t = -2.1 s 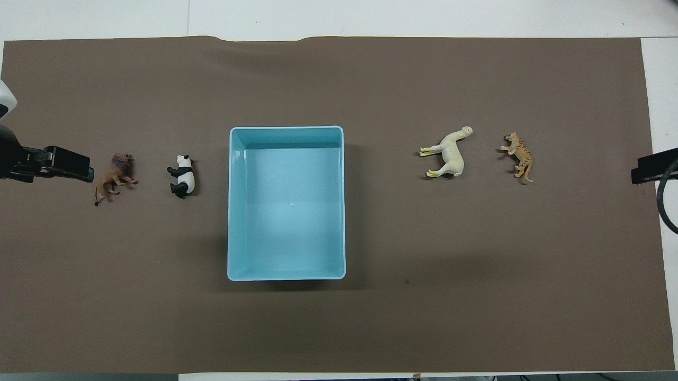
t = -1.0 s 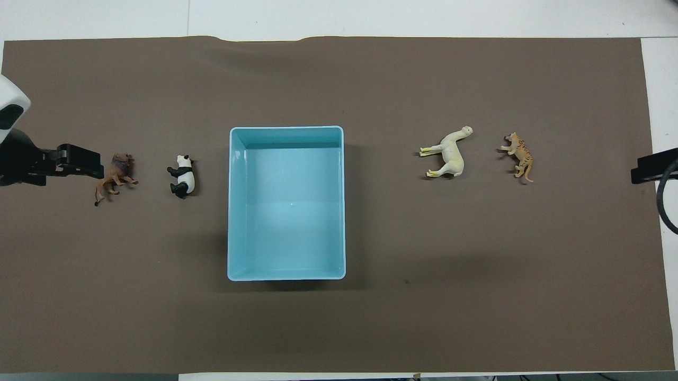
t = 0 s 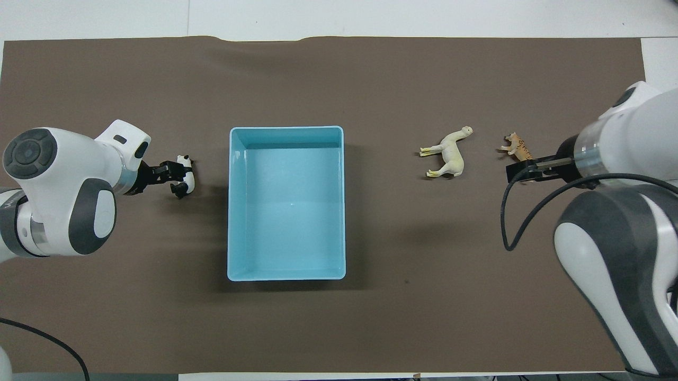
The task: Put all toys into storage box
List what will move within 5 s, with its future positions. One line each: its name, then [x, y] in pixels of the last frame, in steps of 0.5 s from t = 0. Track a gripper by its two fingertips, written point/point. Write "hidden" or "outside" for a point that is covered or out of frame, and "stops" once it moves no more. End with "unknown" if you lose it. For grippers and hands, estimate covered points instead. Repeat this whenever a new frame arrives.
black and white toy panda: [183, 177] [183, 177] [183, 177] [183, 176] [183, 175] [195, 166] [226, 163] [287, 190] [287, 190] [287, 190] hidden
cream toy llama: [449, 155] [449, 155] [449, 155] [449, 155] [449, 155] [449, 155] [452, 153] [451, 146] [389, 152] [297, 191] [290, 210]
robot's left gripper: [178, 176]/[141, 187] [202, 178]/[167, 189] [204, 179]/[169, 190] [197, 181]/[175, 189] [195, 181]/[175, 188] [189, 152]/[167, 163] [273, 172]/[252, 186] [226, 162]/[187, 186] [80, 161]/[37, 175] [77, 170]/[37, 180] [98, 182]/[58, 189]
robot's right gripper: [566, 170]/[516, 176] [505, 162]/[463, 170] [491, 162]/[452, 170] [472, 161]/[436, 169] [471, 157]/[435, 165] [465, 159]/[435, 166] [460, 164]/[442, 169] [481, 148]/[459, 153] [349, 177]/[326, 182] [308, 203]/[281, 209] [351, 170]/[308, 174]

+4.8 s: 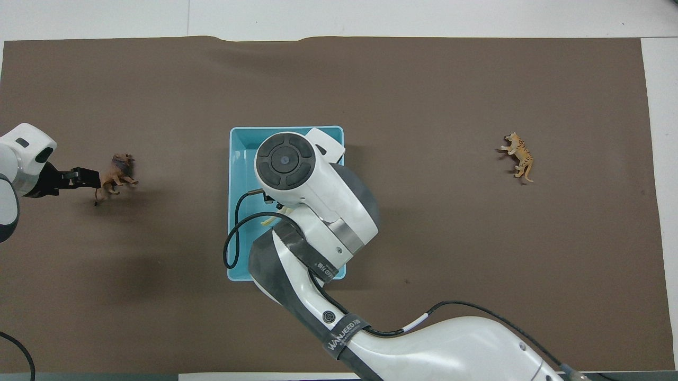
brown toy lion: [117, 177] [117, 177] [117, 177] [117, 177] [117, 177] [117, 177] [117, 176] [121, 174] [123, 168] [150, 156] [233, 159]
orange toy tiger: [519, 157] [519, 157] hidden [519, 157] [519, 157] [521, 153] [522, 147] [523, 135] [527, 128] [530, 126] [532, 124]
robot's left gripper: [95, 183]/[55, 190] [114, 172]/[78, 183] [115, 170]/[78, 181] [120, 176]/[83, 185] [131, 180]/[94, 187] [132, 179]/[105, 185] [131, 178]/[105, 186] [140, 172]/[127, 178] [144, 164]/[132, 171] [170, 128]/[160, 140] [254, 154]/[245, 166]
robot's right gripper: [329, 189]/[288, 195] [459, 123]/[413, 129] [532, 127]/[495, 143] [546, 140]/[511, 155] [540, 140]/[506, 156] [538, 142]/[511, 155] [525, 142]/[514, 148] [522, 129]/[509, 136] [533, 126]/[519, 132] stops

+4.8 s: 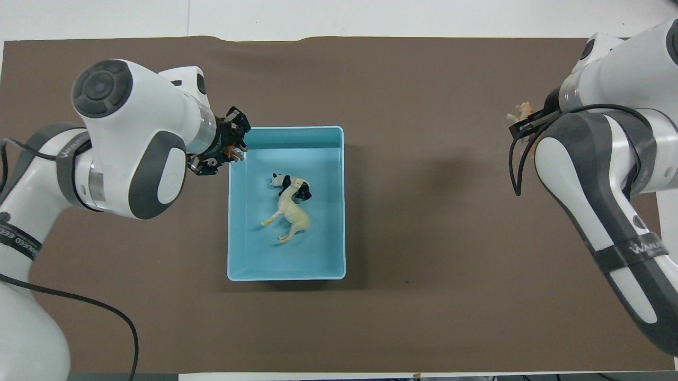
brown toy lion: [224, 153] [253, 172] [261, 185] [262, 185] hidden [261, 184] stops
orange toy tiger: [532, 125] [533, 123] [520, 126] [341, 187] hidden [271, 202] stops
robot's left gripper: [241, 144]/[232, 156] [265, 162]/[253, 177] [160, 148]/[126, 189] [42, 181]/outside [66, 180]/[8, 194] [82, 188]/[25, 198] [86, 186]/[30, 188] [81, 185]/[26, 187] [80, 185]/[26, 187] [80, 177]/[26, 179] [84, 175]/[30, 177]
robot's right gripper: [535, 124]/[521, 130] [537, 121]/[522, 128] [510, 124]/[494, 129] [351, 176]/[334, 179] [293, 196]/[279, 198] [314, 177]/[272, 180] [470, 108]/[417, 106] [641, 123]/[581, 122] outside/[631, 170] outside/[647, 165] outside/[646, 165]

